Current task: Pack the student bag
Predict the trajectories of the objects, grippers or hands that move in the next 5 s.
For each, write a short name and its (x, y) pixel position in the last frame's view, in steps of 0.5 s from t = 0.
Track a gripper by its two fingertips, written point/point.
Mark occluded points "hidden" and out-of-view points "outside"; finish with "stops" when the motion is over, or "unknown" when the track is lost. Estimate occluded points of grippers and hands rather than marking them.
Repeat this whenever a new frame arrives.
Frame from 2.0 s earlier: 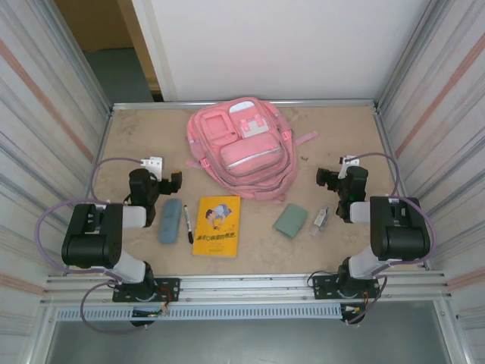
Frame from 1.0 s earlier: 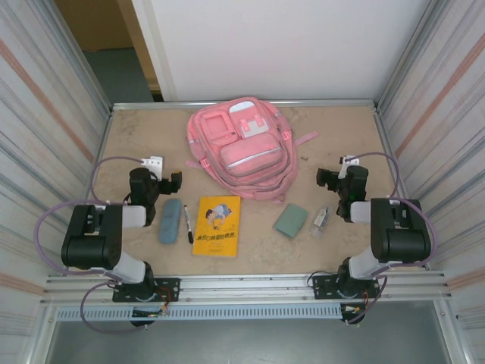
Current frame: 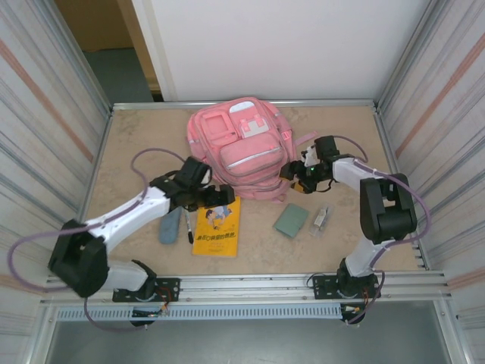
pink backpack: (242, 149) (239, 147) (237, 146) (237, 146) (237, 145) (247, 142) (248, 140) (246, 141) (258, 147) (273, 153) (274, 156)
robot's left gripper: (207, 203)/(231, 198) (221, 182)/(246, 177) (207, 174)/(231, 170) (198, 187)/(224, 183) (202, 186)/(225, 183) (201, 167)/(225, 165) (191, 188)/(215, 178) (208, 203)/(230, 193) (206, 204)/(226, 193) (205, 197)/(226, 183) (204, 185)/(216, 172)
robot's right gripper: (279, 178)/(291, 187) (271, 185)/(276, 189) (270, 178)/(280, 183) (271, 152)/(281, 157) (272, 161)/(272, 161) (269, 163)/(269, 163) (262, 159)/(262, 159) (260, 167)/(260, 167) (264, 177)/(264, 177) (268, 192)/(268, 193) (264, 196)/(265, 196)

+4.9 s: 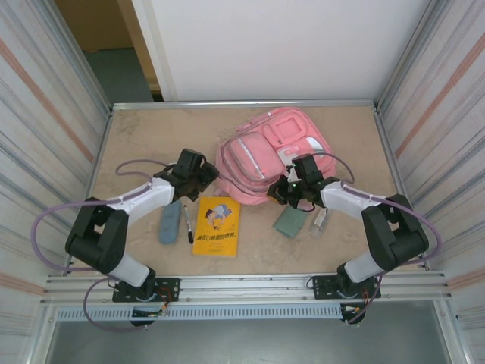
pink backpack: (274, 155) (272, 157) (270, 155) (268, 152) (266, 149) (274, 159) (281, 168) (286, 173) stops
small clear plastic case: (320, 221) (320, 221) (320, 221) (320, 221) (320, 221) (320, 226) (319, 232) stops
robot's left gripper: (201, 189)/(215, 174) (212, 181)/(216, 177) (218, 160)/(219, 159) (218, 147)/(219, 147) (219, 145)/(220, 145) (229, 150)/(230, 149) (231, 158)/(231, 158) (216, 173)/(224, 168) (243, 194)/(255, 193) (254, 201)/(264, 201) (258, 206)/(264, 205)
robot's right gripper: (266, 196)/(266, 196) (261, 193)/(265, 196) (281, 189)/(295, 192) (284, 198)/(295, 198) (285, 198)/(285, 198) (271, 191)/(271, 191) (253, 207)/(254, 207) (259, 202)/(261, 202) (270, 193)/(280, 193) (278, 197)/(289, 196) (279, 196)/(289, 195)

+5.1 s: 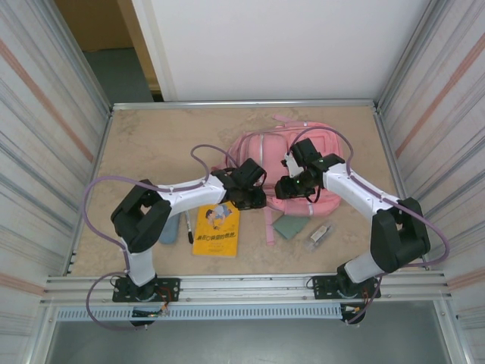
pink backpack: (286, 169) (287, 169) (286, 168) (282, 163) (274, 154) (279, 153) (280, 153) (278, 154) (278, 155) (278, 154) (286, 150)
robot's left gripper: (260, 204)/(264, 204) (259, 200)/(259, 200) (251, 193)/(251, 193) (226, 178)/(226, 178) (236, 188)/(236, 188) (246, 185)/(246, 185) (232, 175)/(232, 175) (222, 164)/(222, 164) (230, 169)/(232, 168) (205, 176)/(218, 173) (237, 172)/(246, 181)
robot's right gripper: (278, 196)/(288, 195) (270, 208)/(280, 197) (275, 199)/(275, 199) (274, 190)/(274, 189) (278, 190)/(280, 174) (257, 200)/(259, 184) (264, 188)/(264, 188) (268, 192)/(270, 177) (250, 202)/(252, 187) (245, 195)/(245, 195) (265, 184)/(265, 184)

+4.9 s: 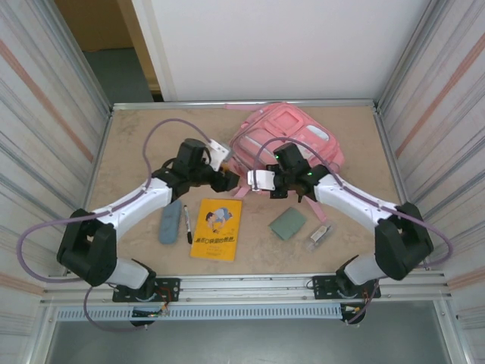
pink backpack: (285, 149) (289, 153) (289, 155) (289, 156) (290, 156) (292, 156) (293, 158) (294, 156) (294, 156) (296, 162) (296, 162)
robot's left gripper: (229, 169)/(239, 177) (238, 168)/(246, 176) (245, 175)/(246, 176) (233, 169)/(233, 169) (241, 176)/(246, 182) (246, 180)/(251, 185) (248, 179)/(249, 179) (220, 160)/(220, 160) (235, 178)/(241, 185) (238, 174)/(242, 184) (245, 183)/(247, 194)
robot's right gripper: (261, 185)/(261, 184) (267, 192)/(267, 192) (269, 195)/(269, 195) (274, 196)/(274, 196) (275, 197)/(275, 197) (275, 197)/(275, 197) (277, 198)/(277, 198) (283, 196)/(283, 196) (283, 197)/(283, 196) (286, 204)/(286, 204) (286, 204)/(286, 204)

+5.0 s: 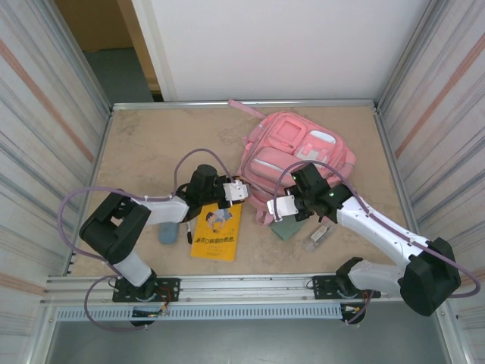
pink backpack: (296, 162) (296, 161) (295, 160) (293, 161) (286, 164) (285, 165) (286, 165) (285, 167) (285, 169) (281, 165) (274, 161)
green wallet: (287, 224) (287, 224) (287, 224) (289, 225) (296, 230) (298, 232) (300, 234) (302, 235) stops
small clear plastic case: (319, 236) (319, 236) (319, 236) (319, 236) (322, 238) (323, 239) (325, 239) stops
robot's left gripper: (245, 183)/(247, 194) (246, 184)/(247, 190) (248, 187)/(248, 189) (232, 175)/(233, 178) (240, 186)/(241, 188) (243, 191)/(244, 193) (238, 188)/(239, 190) (232, 176)/(233, 178) (240, 185)/(241, 187) (225, 171)/(227, 173) (217, 156)/(218, 157)
robot's right gripper: (286, 204)/(286, 204) (286, 204)/(285, 204) (285, 204)/(285, 204) (287, 196)/(287, 196) (269, 201)/(268, 185) (262, 199)/(263, 187) (262, 195)/(262, 195) (264, 202)/(264, 189) (264, 200)/(264, 200) (266, 192)/(266, 192) (265, 190)/(265, 190)

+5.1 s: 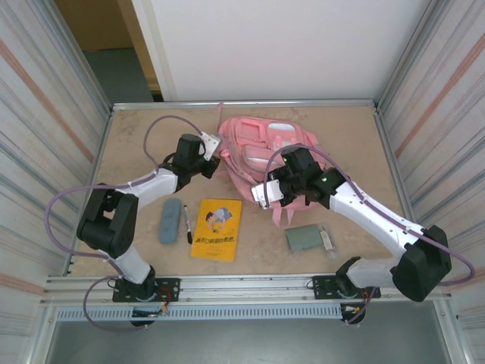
pink backpack: (271, 160) (267, 165) (264, 168) (264, 168) (272, 164) (273, 158) (264, 153) (258, 150) stops
robot's left gripper: (212, 155)/(216, 158) (186, 160)/(200, 159) (212, 198)/(227, 195) (227, 183)/(241, 179) (247, 175)/(248, 175) (250, 154)/(251, 153) (243, 139)/(243, 138) (233, 159)/(239, 154) (201, 219)/(213, 216) (197, 228)/(210, 226) (196, 228)/(210, 225)
robot's right gripper: (263, 189)/(263, 189) (247, 208)/(243, 193) (269, 182)/(293, 161) (291, 187)/(319, 186) (284, 201)/(307, 201) (282, 200)/(303, 200) (280, 204)/(302, 203) (257, 232)/(273, 228) (233, 233)/(245, 230) (237, 231)/(244, 230) (243, 228)/(248, 227)

